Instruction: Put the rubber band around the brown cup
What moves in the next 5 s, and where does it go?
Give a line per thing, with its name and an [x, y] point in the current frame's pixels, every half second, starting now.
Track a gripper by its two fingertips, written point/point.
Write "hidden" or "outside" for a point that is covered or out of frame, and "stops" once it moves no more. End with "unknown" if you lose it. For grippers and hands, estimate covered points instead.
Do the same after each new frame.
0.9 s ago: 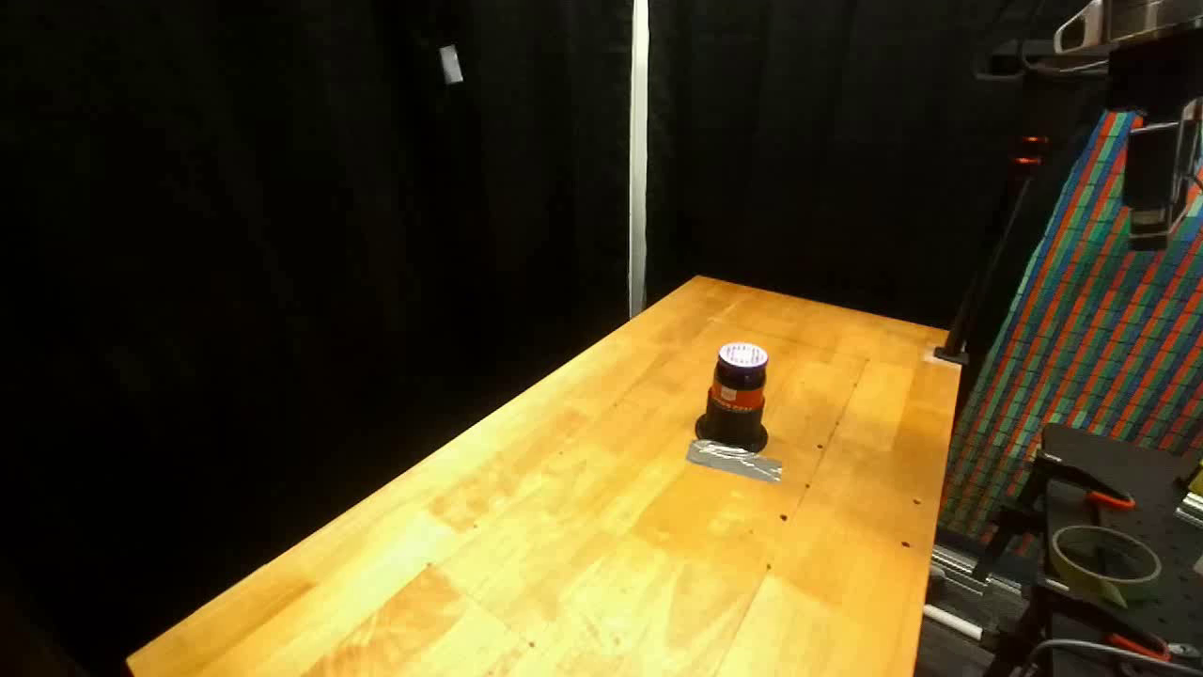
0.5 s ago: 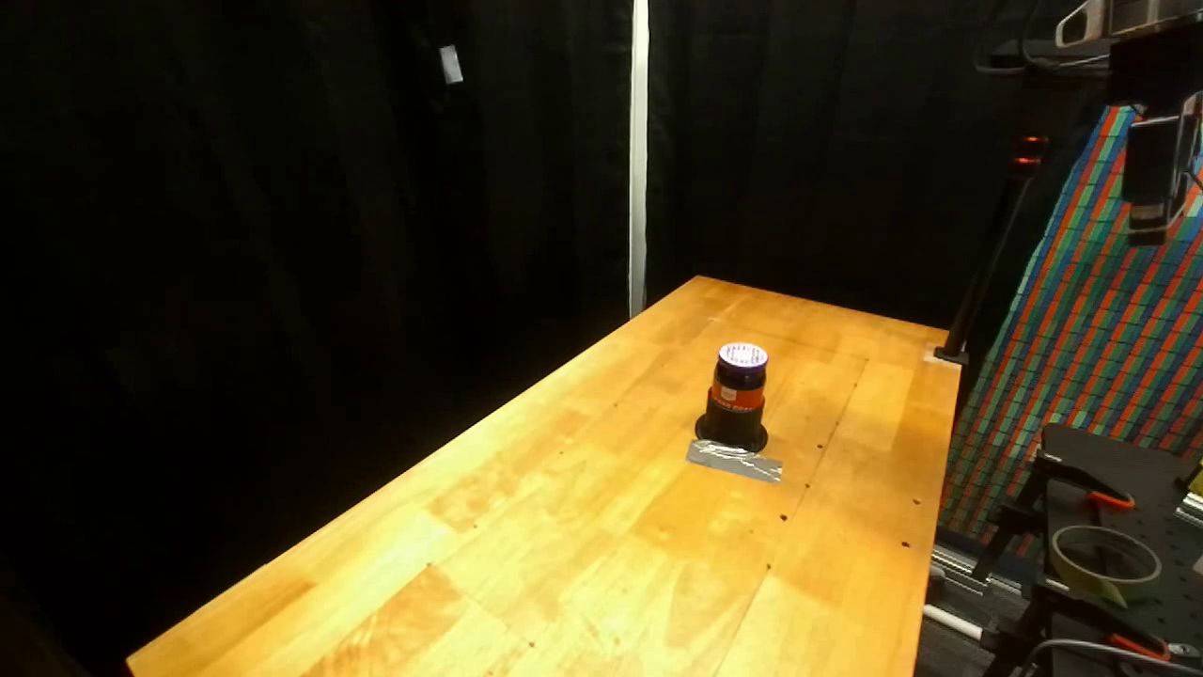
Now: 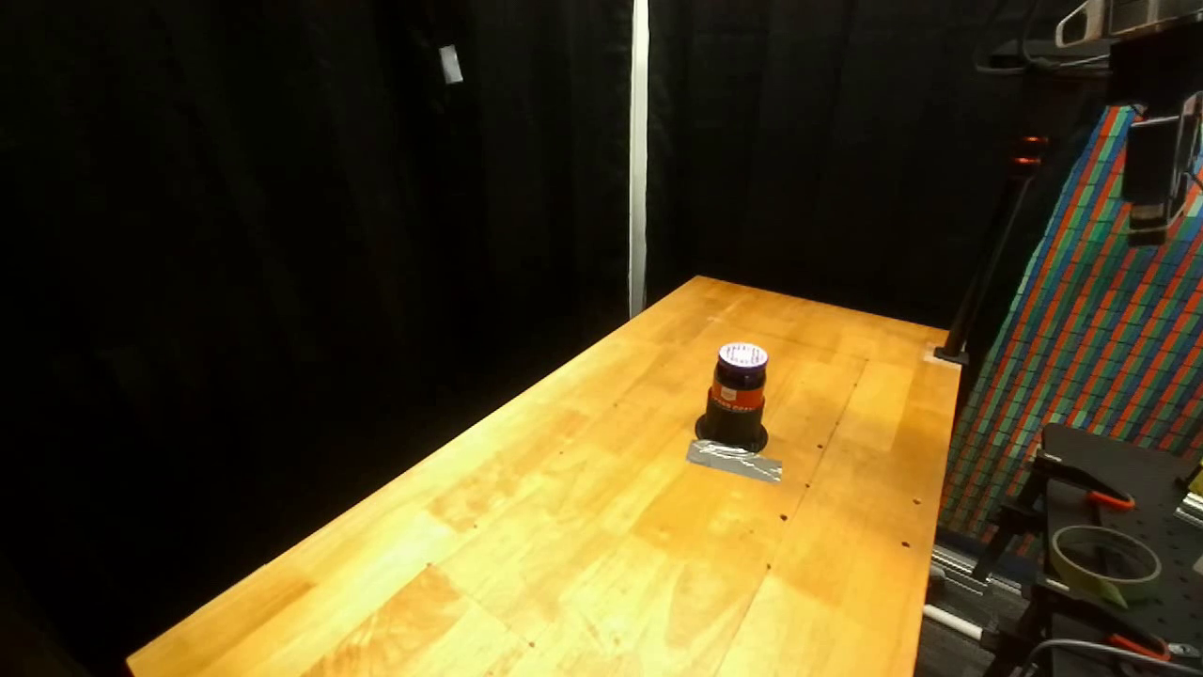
thin rubber band: [1164, 220] [1014, 268] [867, 312] [791, 333] [762, 340] [733, 347] [733, 352] [746, 354] [758, 354] [771, 356] [783, 359]
gripper: [1163, 214]/[1145, 242] [1036, 264]/[1000, 284] [885, 310]/[840, 344] [787, 328]/[739, 355] [749, 340]/[701, 364] [750, 347]/[702, 372] [759, 352]/[713, 378] [775, 354]/[733, 382] [785, 353]/[745, 382] [785, 365]/[747, 388] [793, 383]/[778, 390]

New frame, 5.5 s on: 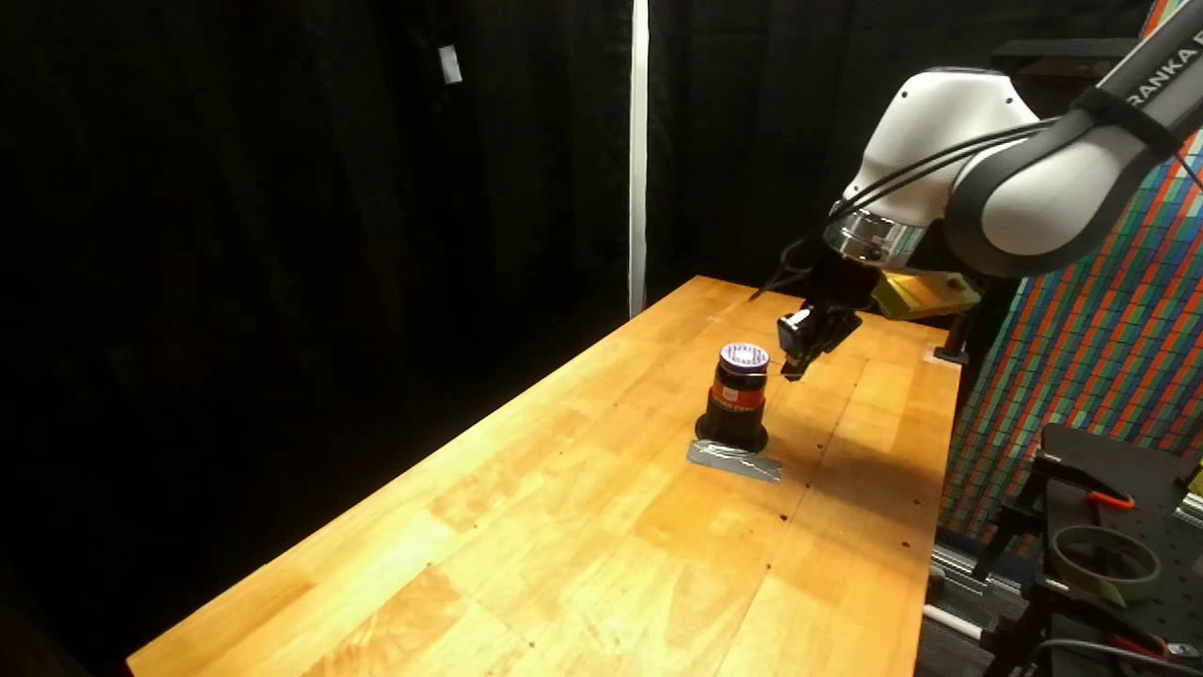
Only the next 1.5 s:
thin rubber band: [797, 363] [800, 376] [803, 390] [804, 399]
gripper: [791, 377]/[787, 378] [796, 367]/[792, 369] [778, 361]/[774, 362] [817, 444]/[805, 455]

